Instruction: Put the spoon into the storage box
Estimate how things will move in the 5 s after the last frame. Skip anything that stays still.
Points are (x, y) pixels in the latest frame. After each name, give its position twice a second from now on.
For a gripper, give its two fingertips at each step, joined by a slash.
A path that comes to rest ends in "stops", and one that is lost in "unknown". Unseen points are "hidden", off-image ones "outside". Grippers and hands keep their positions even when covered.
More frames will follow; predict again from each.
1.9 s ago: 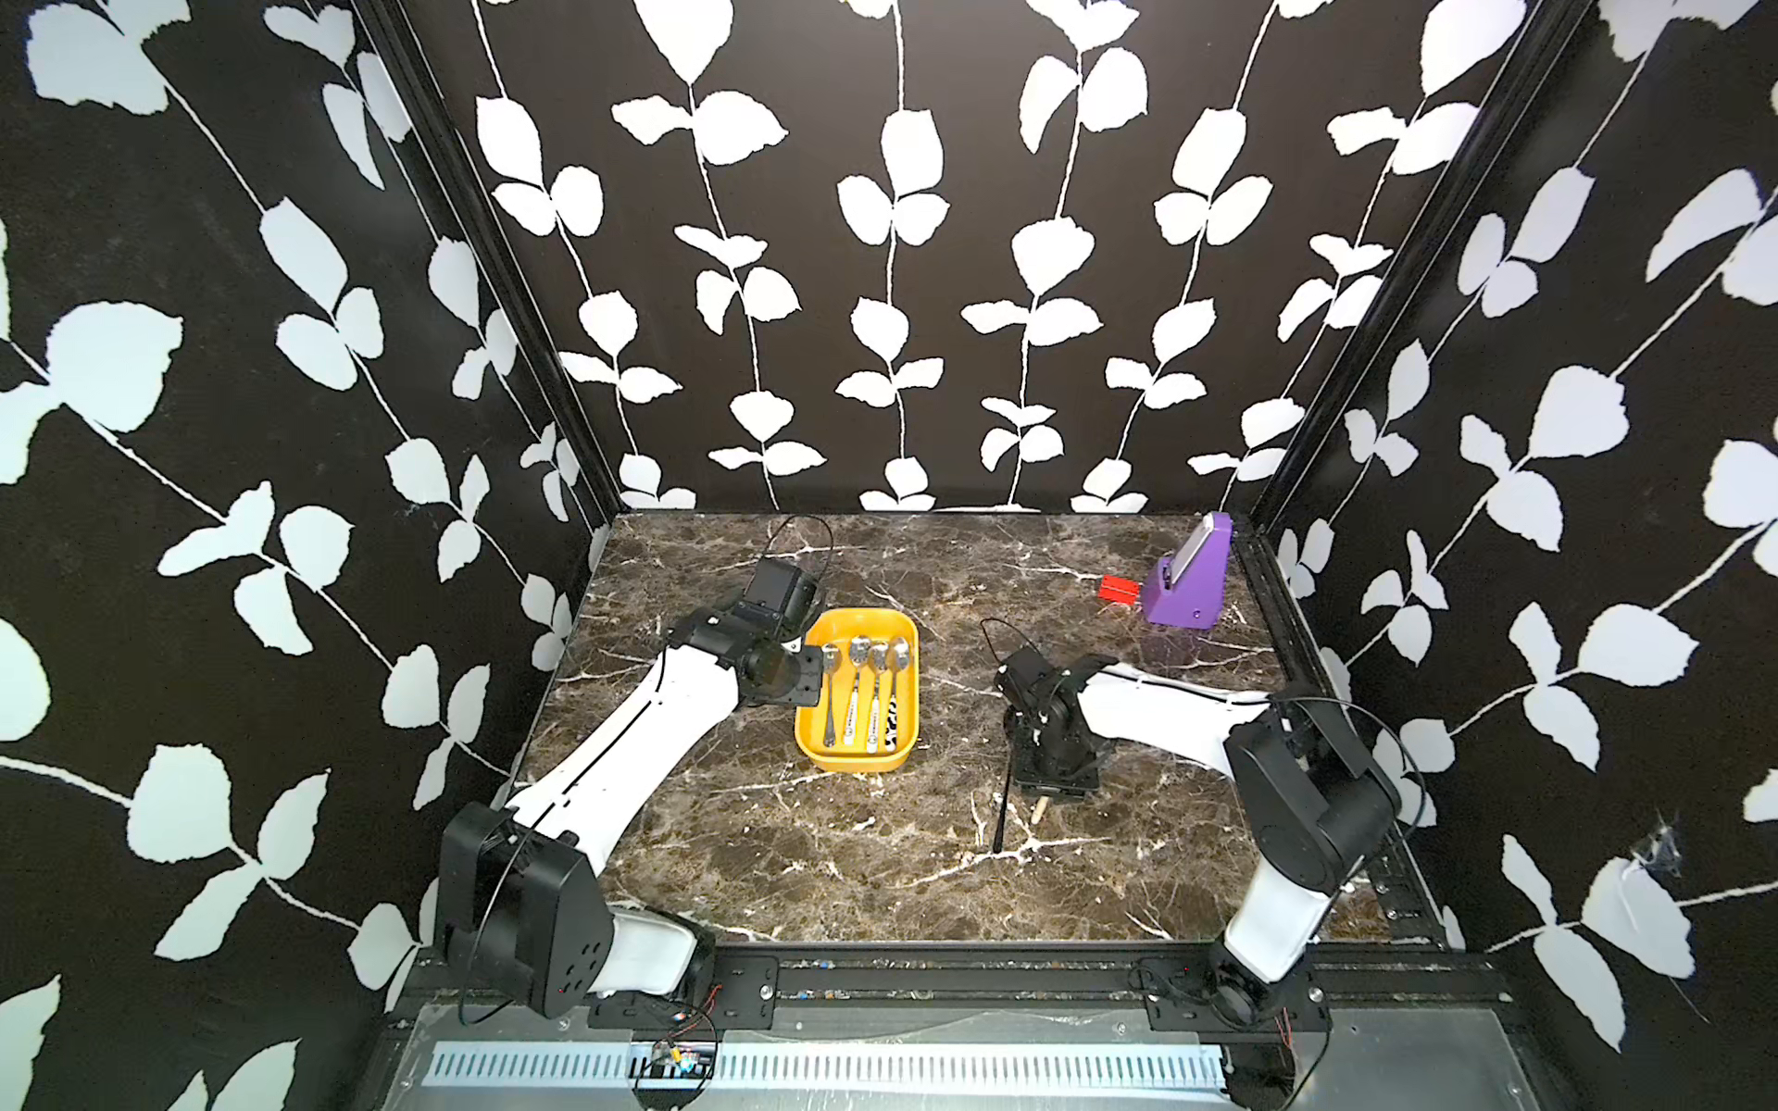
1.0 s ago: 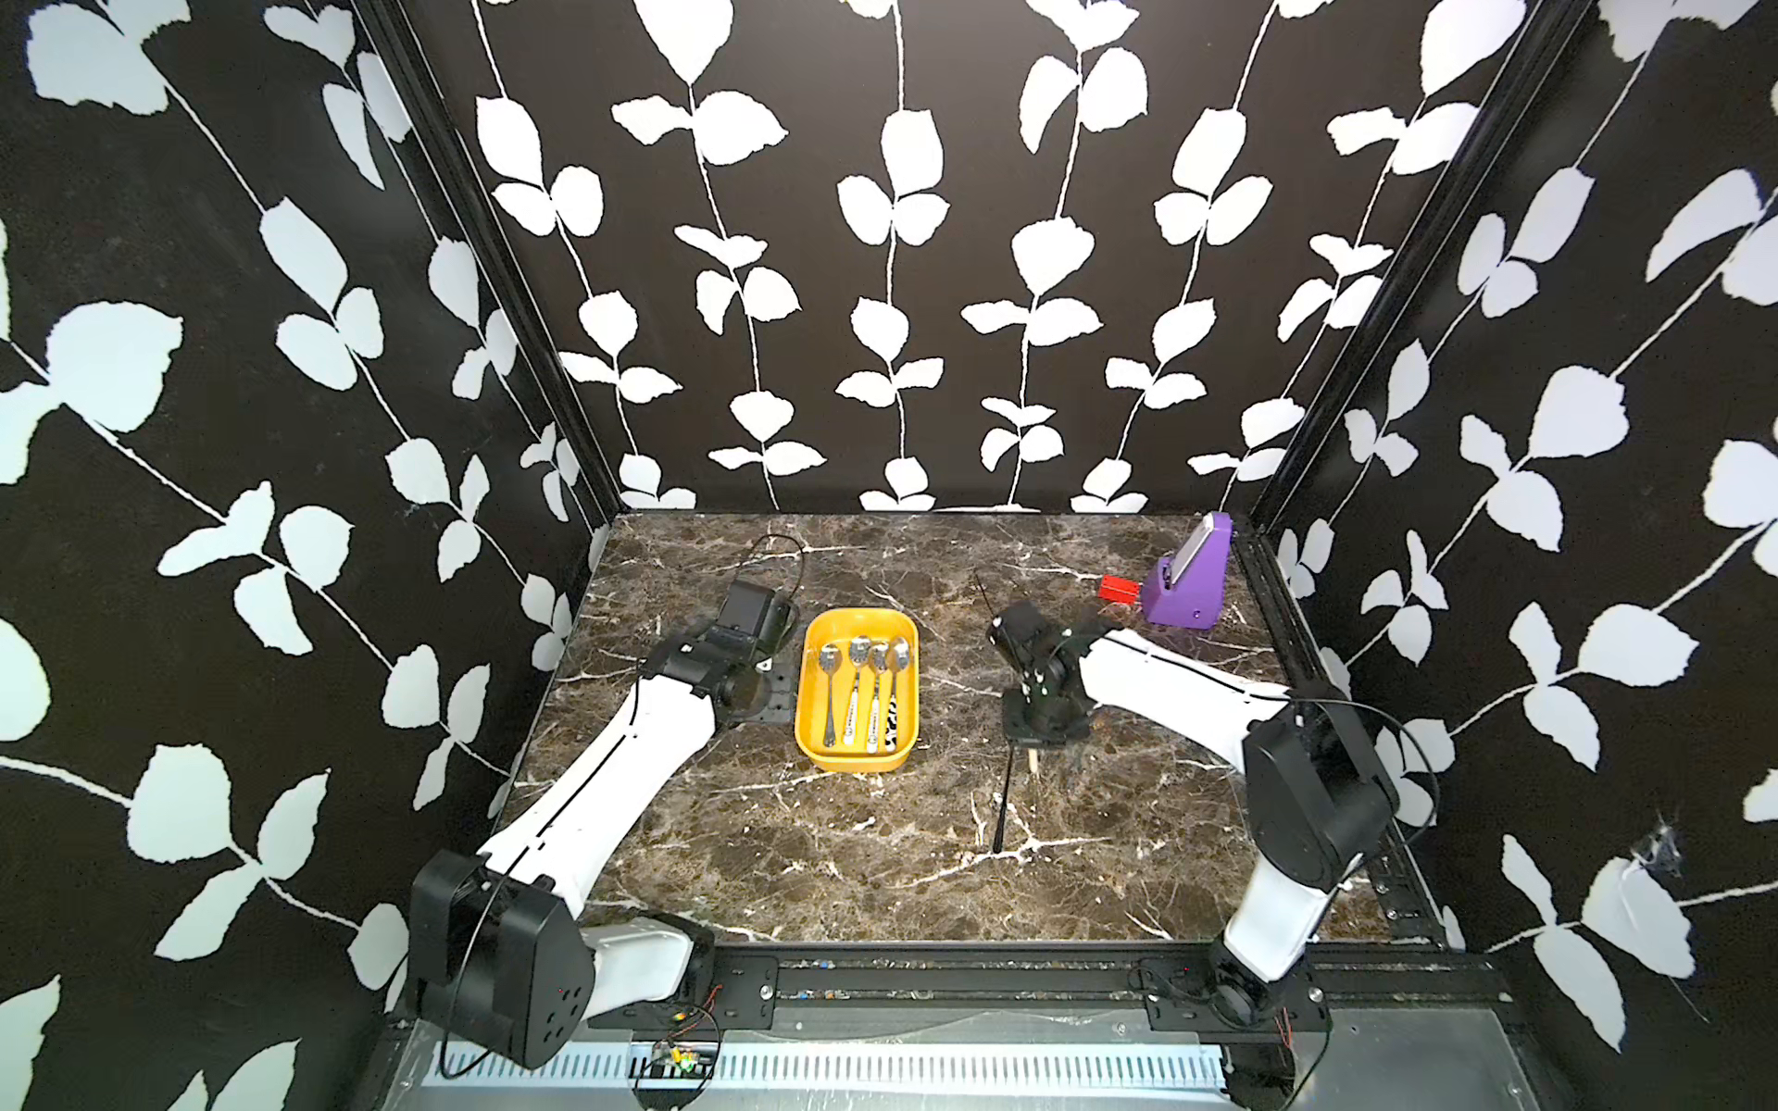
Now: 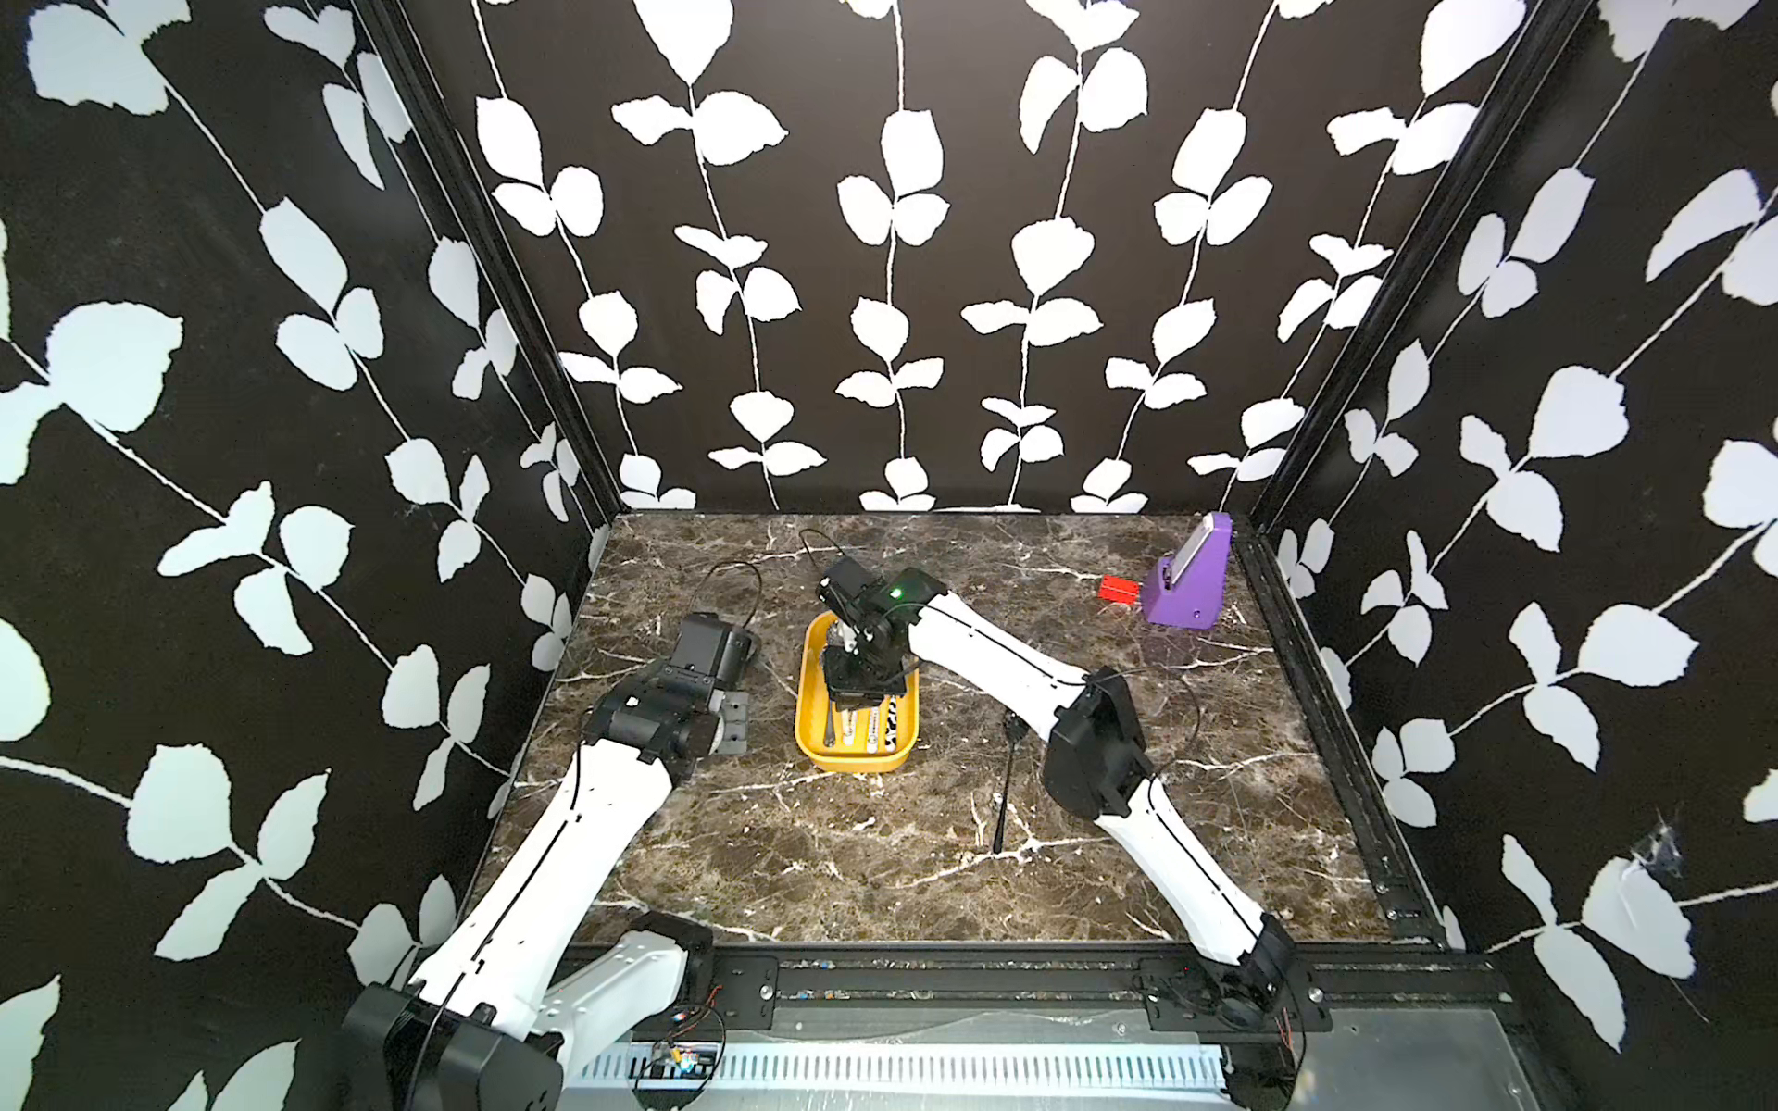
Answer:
left gripper: (731, 747)/(733, 708) (731, 747)/(733, 707) (731, 747)/(733, 705) (734, 744)/(737, 702) (750, 733)/(753, 692) (867, 727)/(875, 691) (1000, 761)/(1017, 730) (1009, 773)/(1026, 742) (1014, 777)/(1030, 750) stops
right gripper: (850, 697)/(864, 697) (846, 703)/(860, 703) (842, 708)/(856, 708) (840, 703)/(866, 703) (897, 630)/(931, 630) (1071, 638)/(1107, 652) (1153, 703)/(1192, 722) stops

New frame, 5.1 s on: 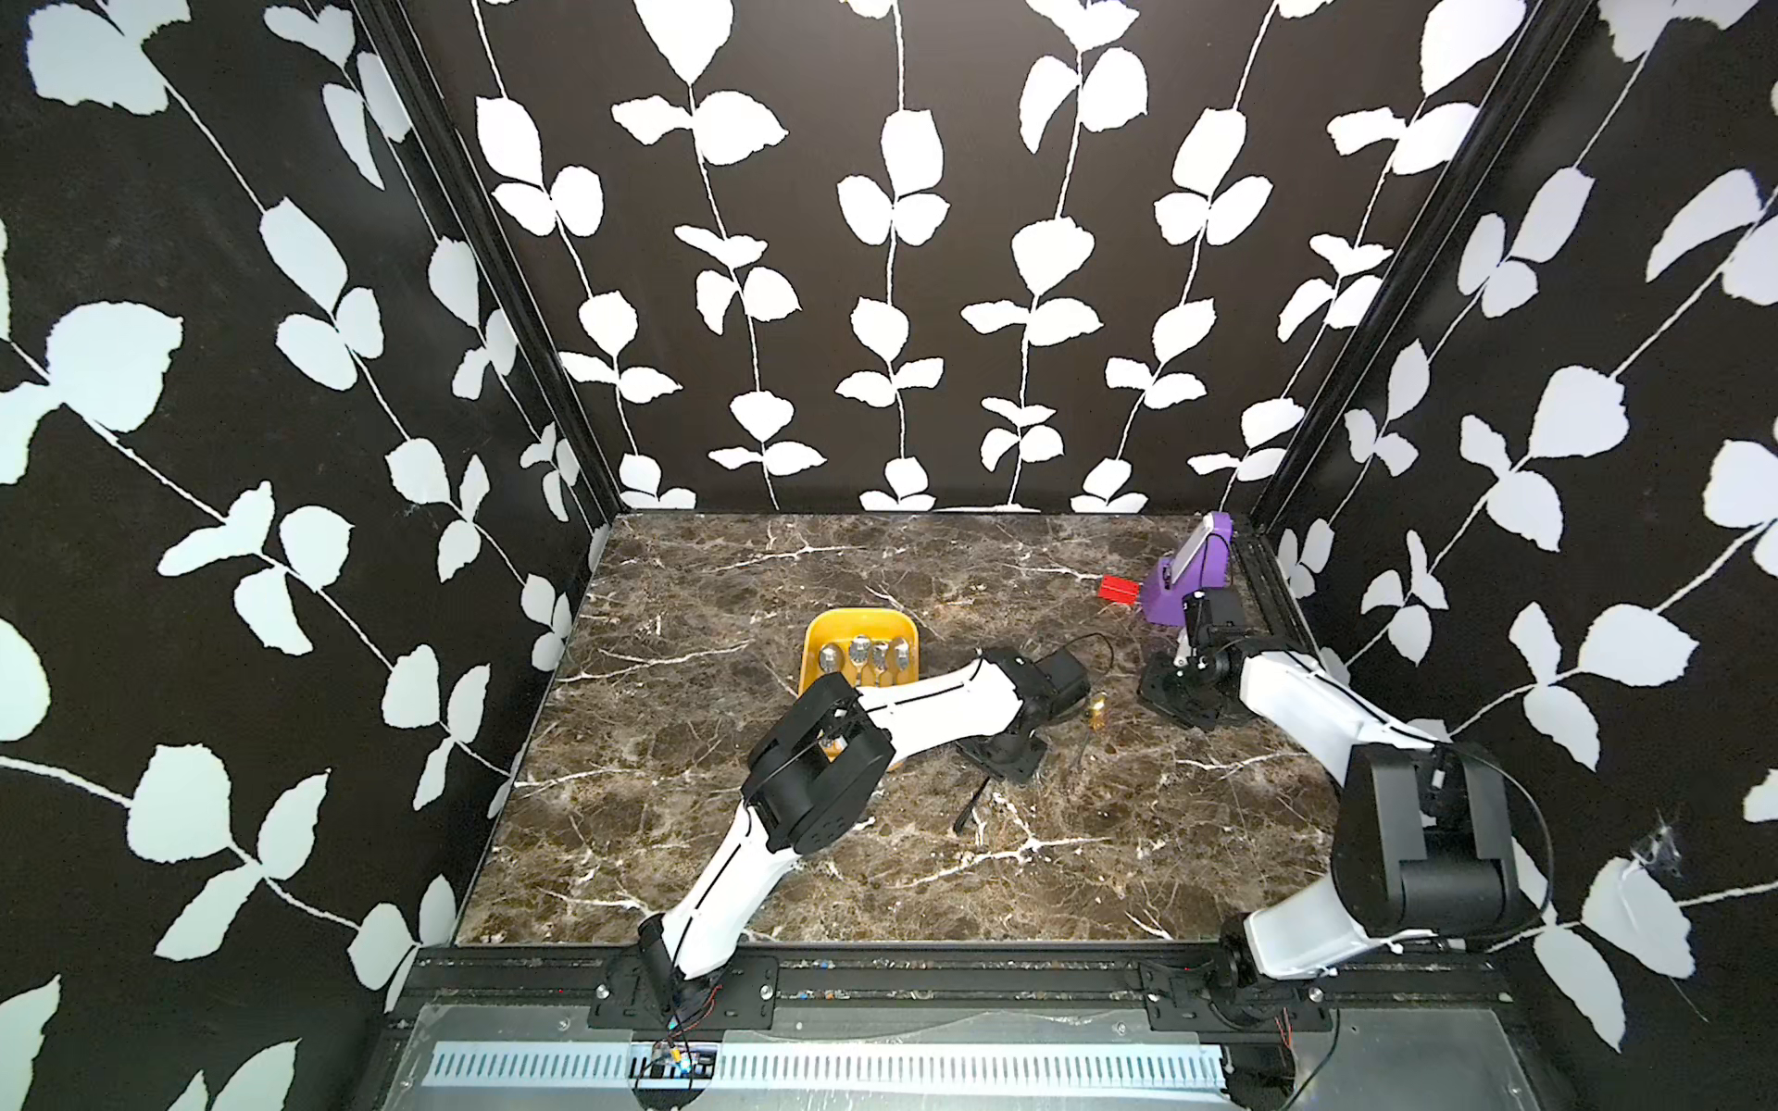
black spoon: (1000, 764) (967, 732) (903, 686) (858, 692) stops
left gripper: (1011, 769)/(1020, 755) (974, 734)/(981, 721) (906, 680)/(911, 669) (858, 690)/(865, 680) (849, 689)/(857, 680) (845, 690)/(853, 682) (841, 694)/(849, 684) (840, 695)/(848, 681) (835, 684)/(842, 654) (805, 671)/(807, 630) (794, 684)/(797, 642)
right gripper: (1153, 703)/(1192, 722) (1153, 703)/(1192, 722) (1153, 703)/(1192, 722) (1153, 703)/(1192, 722) (1152, 703)/(1191, 722) (1149, 704)/(1188, 724) (1146, 705)/(1185, 725) (1145, 705)/(1183, 725) (1136, 711)/(1175, 729) (1095, 737)/(1136, 747) (1079, 743)/(1118, 751)

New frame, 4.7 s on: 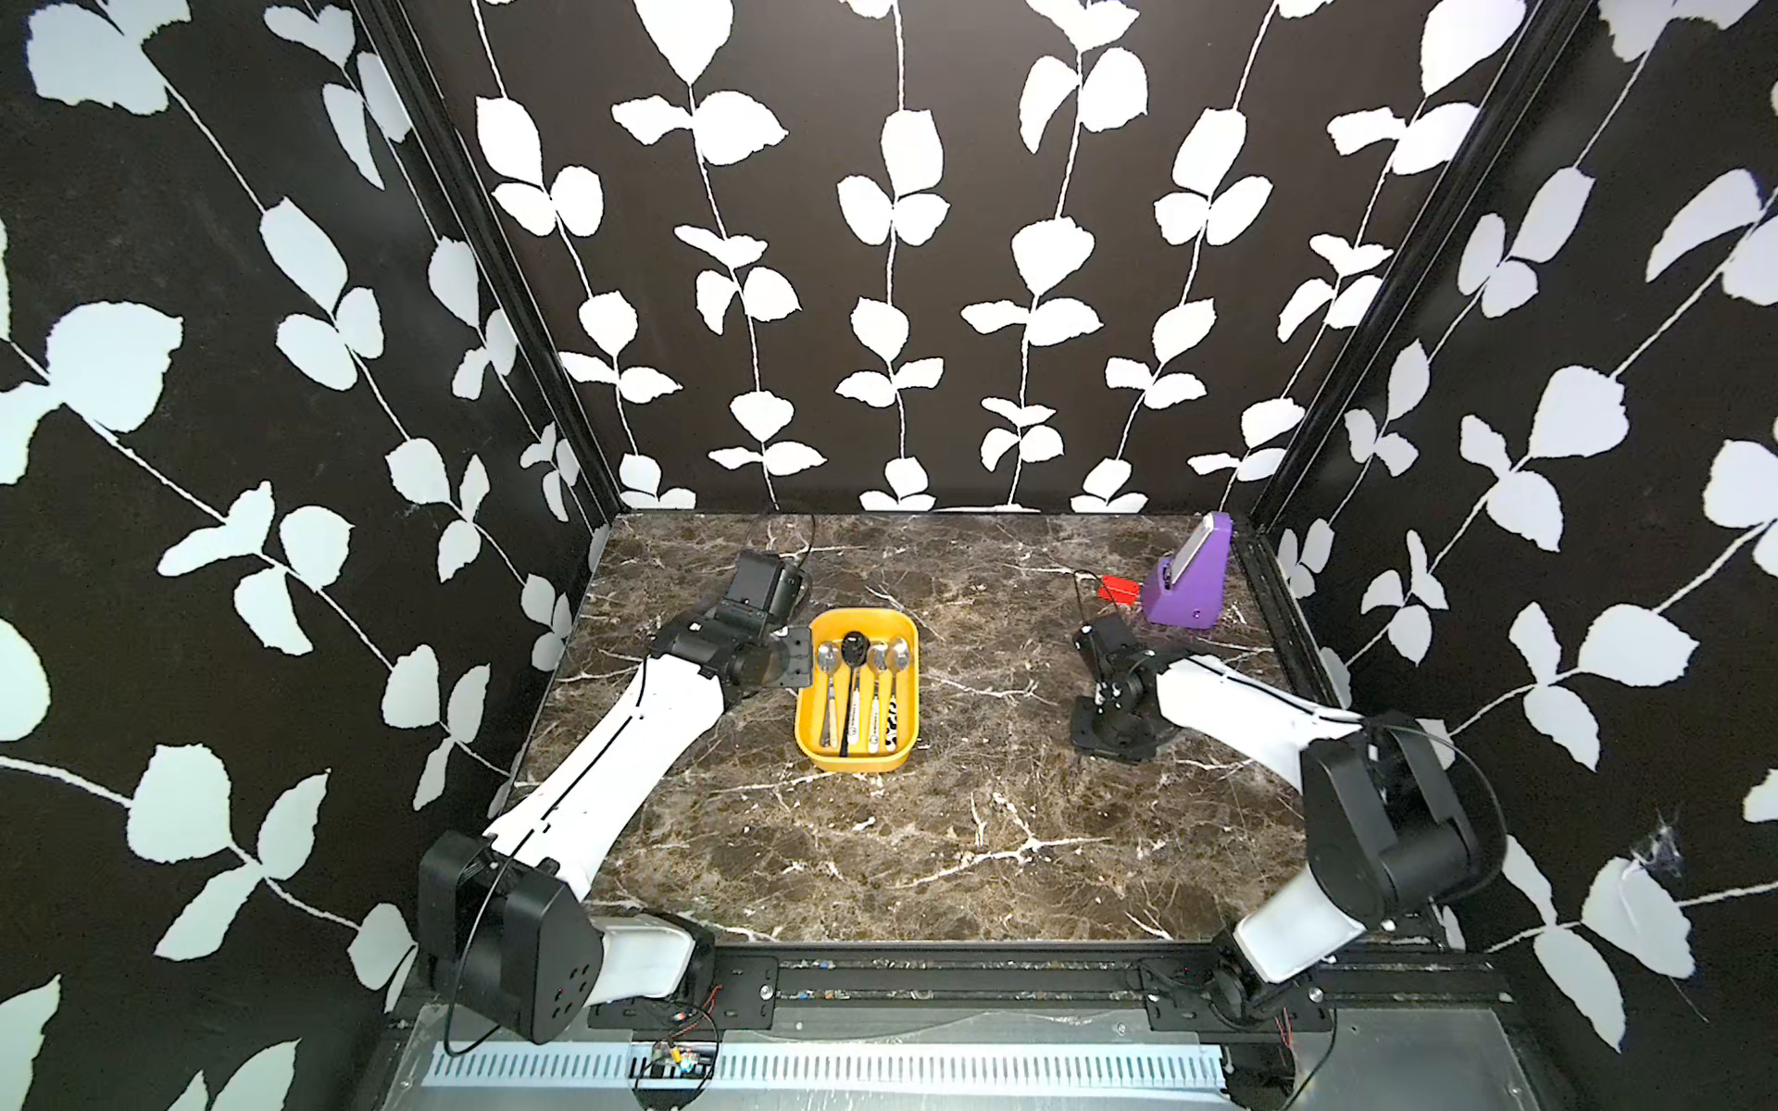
gold spoon: (1086, 739) (1086, 739) (1086, 739) (1057, 703) (977, 671) (888, 683) (870, 694) stops
left gripper: (797, 680)/(800, 639) (792, 686)/(795, 644) (786, 692)/(789, 650) (776, 701)/(779, 660) (766, 710)/(769, 669) (760, 717)/(763, 675) (758, 721)/(761, 679) (758, 722)/(761, 680) (758, 720)/(761, 679) (758, 679)/(761, 639) (713, 666)/(763, 650)
right gripper: (1084, 744)/(1125, 753) (1077, 743)/(1113, 749) (1076, 742)/(1100, 746) (1052, 701)/(1065, 704) (971, 663)/(985, 666) (883, 671)/(897, 674) (867, 680)/(881, 683) (862, 687)/(876, 689) (858, 685)/(882, 688) (934, 597)/(975, 604) (1075, 624)/(1137, 630)

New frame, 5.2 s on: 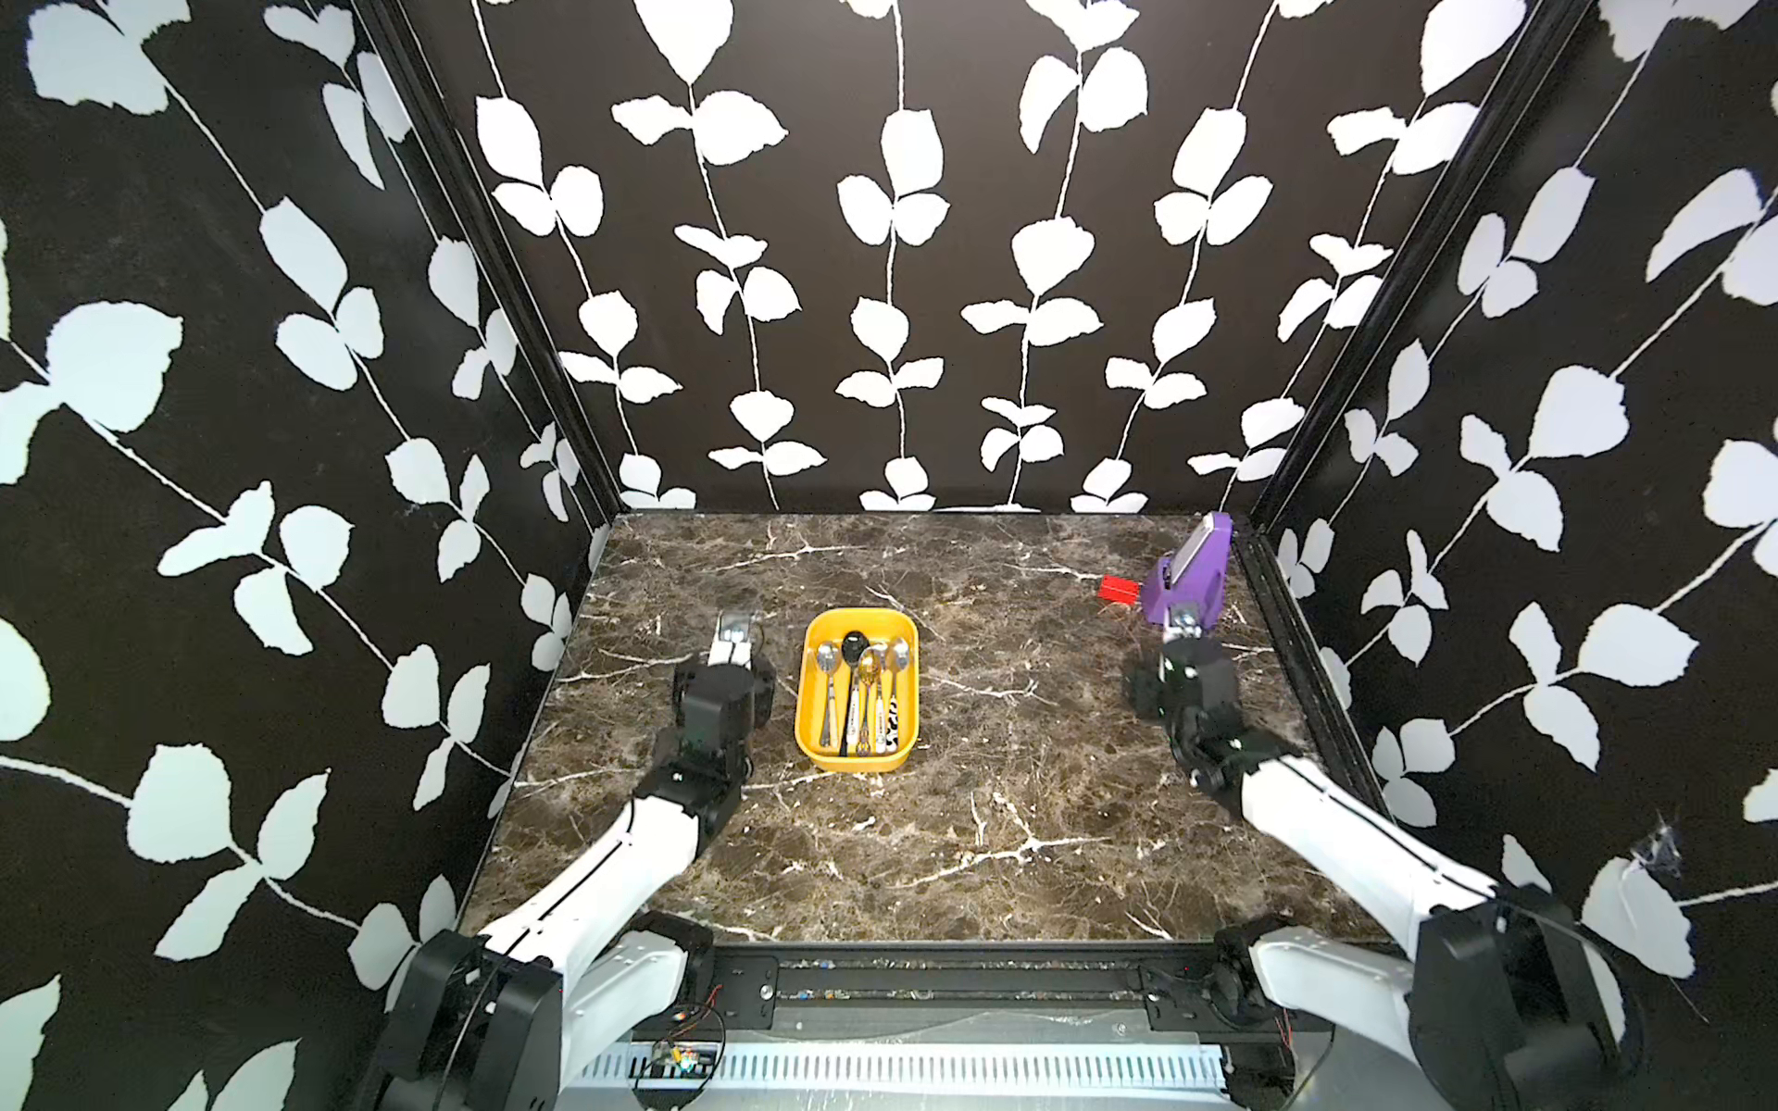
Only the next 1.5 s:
right gripper: (1133, 680)/(1206, 683) (1170, 692)/(1247, 694) (1156, 683)/(1236, 683) (1153, 686)/(1233, 686)

